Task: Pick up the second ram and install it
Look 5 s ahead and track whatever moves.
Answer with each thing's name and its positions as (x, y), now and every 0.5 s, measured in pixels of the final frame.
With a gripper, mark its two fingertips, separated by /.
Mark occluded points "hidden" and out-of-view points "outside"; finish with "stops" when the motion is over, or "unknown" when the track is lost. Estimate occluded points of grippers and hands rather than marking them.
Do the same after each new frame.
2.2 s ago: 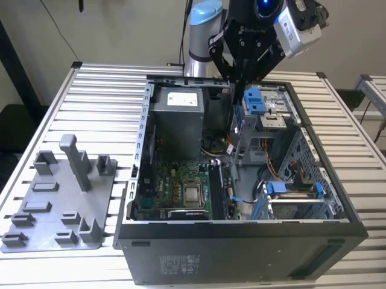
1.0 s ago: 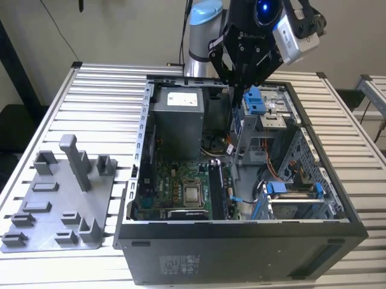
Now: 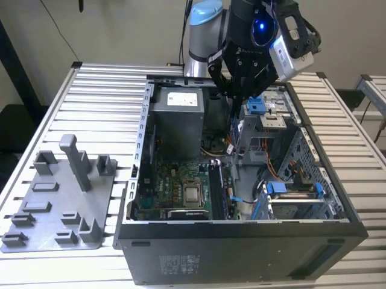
RAM stick: (234, 122) (234, 125) (233, 126) (233, 127) (233, 130) (232, 133) (231, 135) (231, 136) (231, 136) (231, 137) (230, 139)
gripper: (241, 126)/(239, 126) (241, 129)/(238, 129) (241, 130)/(238, 130) (241, 130)/(238, 130) (240, 134)/(238, 134) (239, 136)/(237, 136) stops

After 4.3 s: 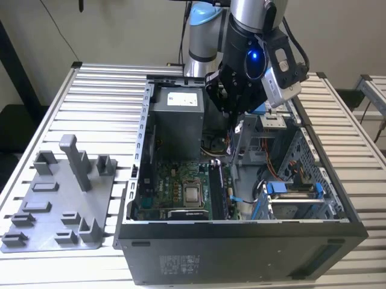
RAM stick: (231, 137) (230, 139) (230, 141) (229, 144) (228, 147) (228, 150) (227, 154) (226, 157) (225, 160) (223, 163) (222, 165)
gripper: (238, 135)/(236, 135) (238, 136)/(236, 136) (237, 138)/(235, 138) (237, 142)/(235, 142) (236, 145)/(234, 145) (235, 148)/(233, 148) (235, 151)/(233, 151) (234, 154)/(232, 154) (234, 157)/(232, 157) (232, 160)/(230, 160) (230, 163)/(228, 163)

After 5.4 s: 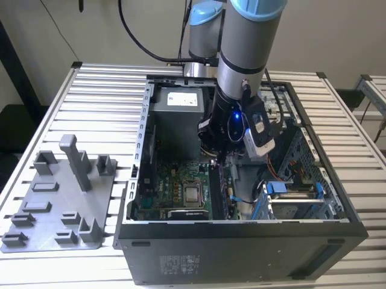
RAM stick: (221, 167) (220, 169) (219, 172) (218, 175) (217, 178) (217, 182) (217, 185) stops
gripper: (229, 164)/(227, 164) (228, 166)/(226, 166) (227, 169)/(225, 169) (226, 172)/(224, 172) (225, 176)/(223, 176) (224, 181)/(223, 181) (225, 186)/(223, 186) stops

